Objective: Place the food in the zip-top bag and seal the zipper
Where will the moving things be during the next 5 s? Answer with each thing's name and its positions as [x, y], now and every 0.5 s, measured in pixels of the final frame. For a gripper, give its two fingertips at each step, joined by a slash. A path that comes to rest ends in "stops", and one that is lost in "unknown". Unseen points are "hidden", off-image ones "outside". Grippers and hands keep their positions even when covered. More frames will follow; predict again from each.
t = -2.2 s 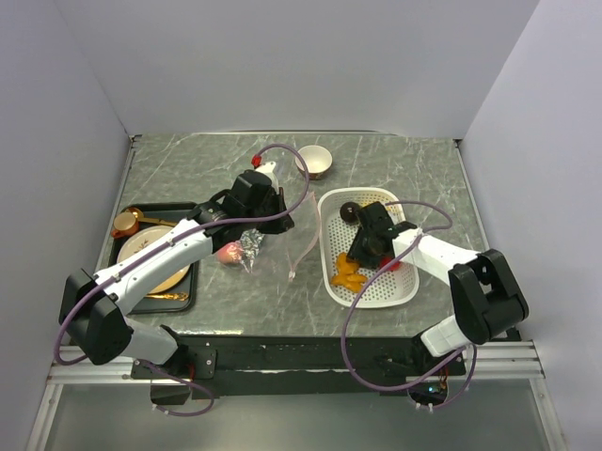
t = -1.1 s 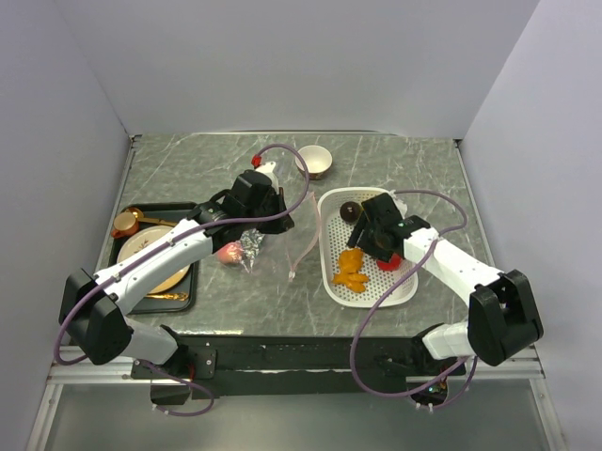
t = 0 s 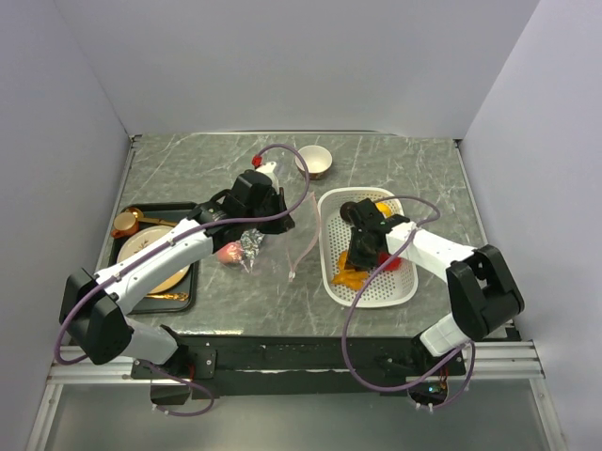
orange lumpy toy food: [350, 270] [350, 261] [349, 251] [344, 249] [343, 248] [343, 243] [343, 240] [352, 230] [353, 212] [338, 208] [326, 222]
robot's right gripper: [349, 268]/[355, 269] [354, 260]/[357, 261] [357, 247]/[357, 247] [344, 245]/[369, 255] [341, 251]/[362, 265] [343, 253]/[353, 260] [344, 254]/[347, 256] [354, 241]/[357, 243] [360, 232]/[363, 234] [345, 227]/[348, 228] [338, 238]/[342, 239]

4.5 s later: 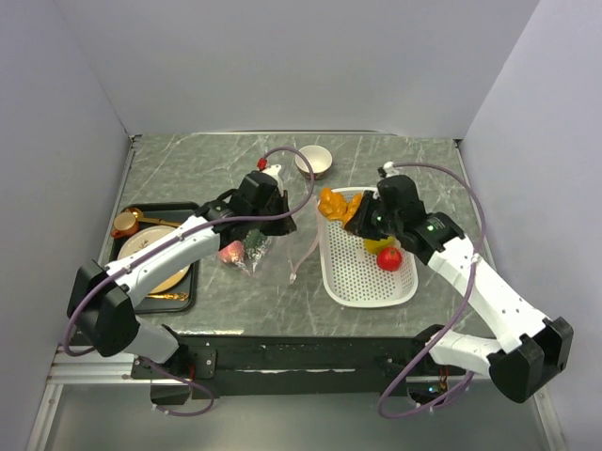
orange lumpy toy food: [339, 207] [327, 222] [316, 228] [309, 228] [302, 234] [286, 246] [270, 251] stops
red tomato: [388, 259] [388, 259] [388, 259] [388, 259] [388, 259] [388, 259] [388, 259] [388, 259] [388, 259] [385, 258] [376, 256]
robot's right gripper: [347, 226]/[350, 227] [338, 237]/[341, 237] [330, 242]/[334, 242] [323, 244]/[326, 243] [317, 242]/[320, 242] [311, 236]/[328, 235] [340, 229]/[366, 234] [366, 232]/[393, 243] [376, 249]/[402, 259] [378, 251]/[399, 259] [368, 250]/[386, 257]

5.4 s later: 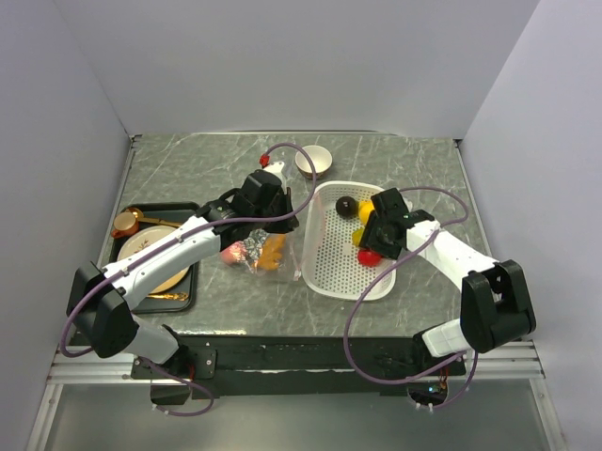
red tomato: [370, 255] [372, 243] [369, 232] [334, 221] [319, 228] [303, 234] [276, 227] stops
robot's right gripper: [364, 248]/[381, 255] [376, 252]/[394, 258] [366, 226]/[384, 234] [330, 215]/[345, 223] [311, 220]/[327, 226] [308, 217]/[331, 224] [340, 203]/[366, 218] [363, 222]/[388, 240] [364, 228]/[389, 246] [362, 227]/[386, 244] [365, 233]/[378, 242]

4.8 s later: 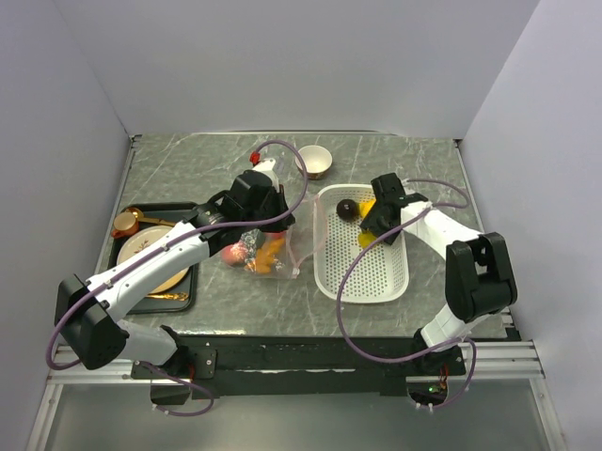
yellow-green starfruit: [372, 238] [366, 241] [350, 233] [337, 222] [333, 215] [314, 225] [296, 236] [281, 245] stops
robot's right gripper: [366, 232]/[380, 241] [362, 237]/[375, 245] [349, 238]/[361, 244] [337, 225]/[348, 229] [336, 218]/[347, 220] [315, 232]/[327, 233] [309, 227]/[325, 227] [311, 220]/[336, 224] [345, 202]/[374, 212] [361, 214]/[388, 227] [360, 204]/[382, 216]

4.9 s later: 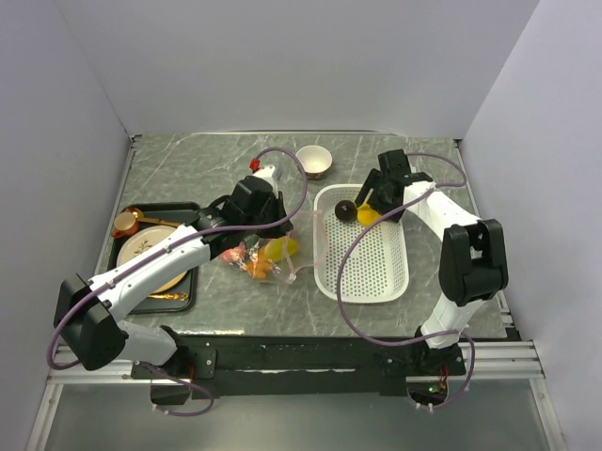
yellow pear: [369, 214] [371, 215] [373, 215] [373, 208] [375, 227] [378, 260] [372, 274] [369, 272] [366, 271] [363, 270] [361, 255]
robot's right gripper: [359, 206]/[382, 218] [365, 207]/[383, 217] [368, 210]/[380, 216] [372, 213]/[384, 218] [381, 212]/[381, 212] [367, 211]/[389, 220] [357, 232]/[386, 245] [356, 257]/[388, 266] [350, 264]/[380, 271] [351, 264]/[376, 270] [349, 252]/[375, 258]

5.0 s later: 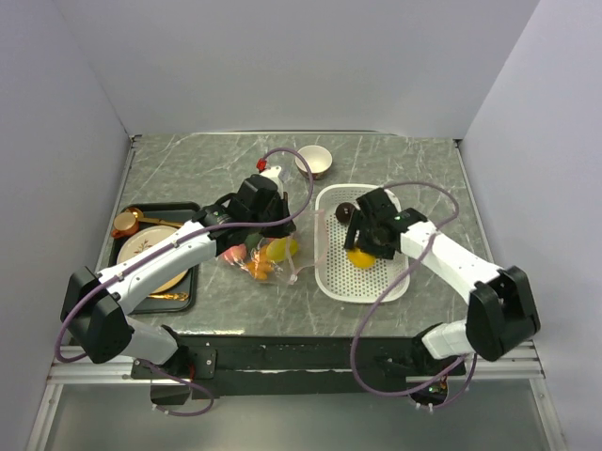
yellow pear: [361, 254] [341, 237] [322, 233] [311, 240] [303, 240] [299, 236] [296, 237] [294, 241] [291, 244] stops
robot's left gripper: [294, 228]/[294, 228] [299, 225]/[299, 225] [302, 224]/[302, 224] [299, 218]/[299, 218] [295, 216]/[295, 216] [286, 208]/[286, 208] [285, 208]/[285, 208] [283, 217]/[283, 217] [278, 219]/[278, 219] stops
robot's right gripper: [348, 249]/[374, 255] [327, 230]/[352, 236] [308, 228]/[332, 230] [299, 236]/[323, 237] [303, 219]/[333, 221] [347, 205]/[377, 216] [346, 221]/[375, 231] [339, 209]/[367, 220] [334, 201]/[358, 210] [338, 205]/[355, 211] [338, 217]/[358, 222]

